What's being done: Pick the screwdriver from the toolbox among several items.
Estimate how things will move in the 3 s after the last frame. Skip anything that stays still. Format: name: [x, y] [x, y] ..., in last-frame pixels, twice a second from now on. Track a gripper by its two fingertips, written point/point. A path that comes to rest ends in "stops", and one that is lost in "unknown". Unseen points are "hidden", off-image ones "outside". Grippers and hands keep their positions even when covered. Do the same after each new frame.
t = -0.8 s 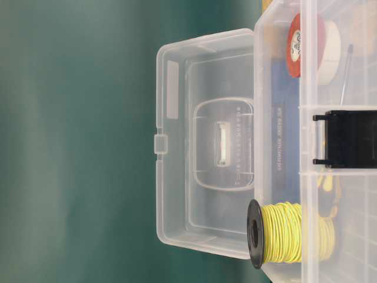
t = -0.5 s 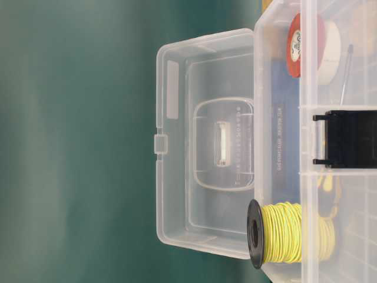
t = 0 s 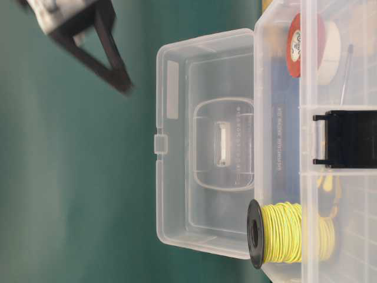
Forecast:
black and yellow screwdriver: [335, 147] [335, 147] [333, 148] [313, 143] [224, 119] hidden hidden
black robot gripper: [128, 94]/[132, 88] [233, 155]/[236, 150] [312, 177]/[310, 168] [323, 174]/[319, 164] [232, 150]/[229, 142] outside outside

